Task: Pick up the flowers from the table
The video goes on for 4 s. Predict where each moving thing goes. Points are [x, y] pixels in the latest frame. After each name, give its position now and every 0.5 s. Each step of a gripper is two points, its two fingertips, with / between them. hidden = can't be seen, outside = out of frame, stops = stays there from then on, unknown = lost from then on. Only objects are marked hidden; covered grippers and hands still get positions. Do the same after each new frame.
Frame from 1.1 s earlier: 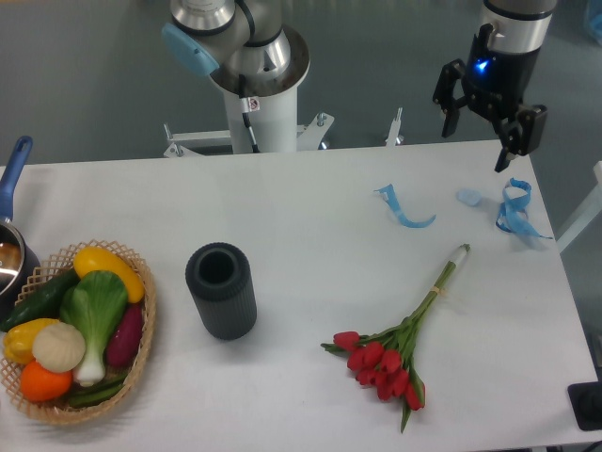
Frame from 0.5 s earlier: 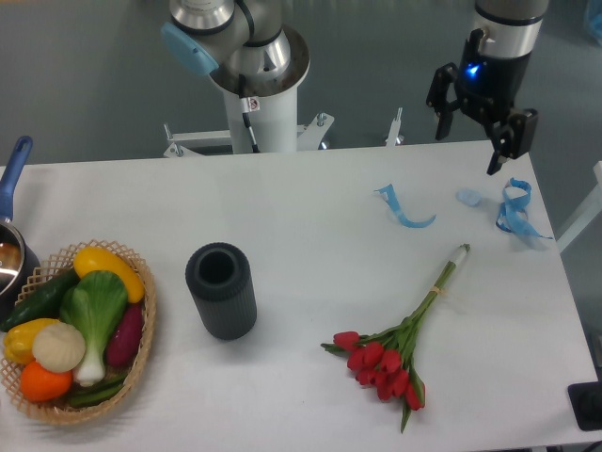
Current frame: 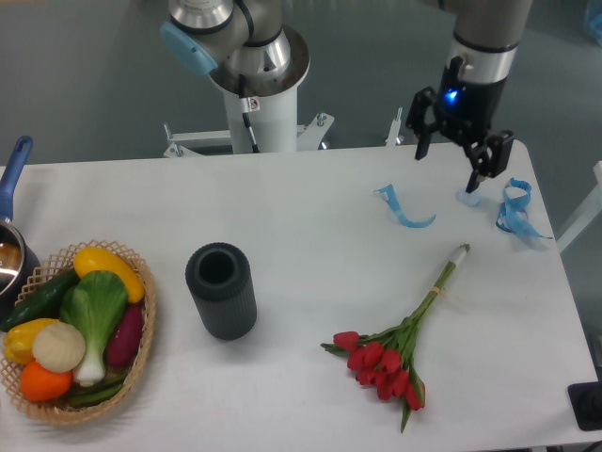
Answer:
red tulip bouquet: [396, 345] [396, 345] [396, 345] [396, 345] [396, 345] [397, 345] [393, 345] [378, 345] [362, 344]
gripper: [473, 185]/[425, 156] [433, 236]/[384, 207] [431, 280]/[382, 253] [432, 310]/[386, 282] [447, 328]/[402, 300] [438, 323]/[395, 296] [430, 324]/[413, 314] [434, 318]/[427, 314] [392, 308]/[382, 304]

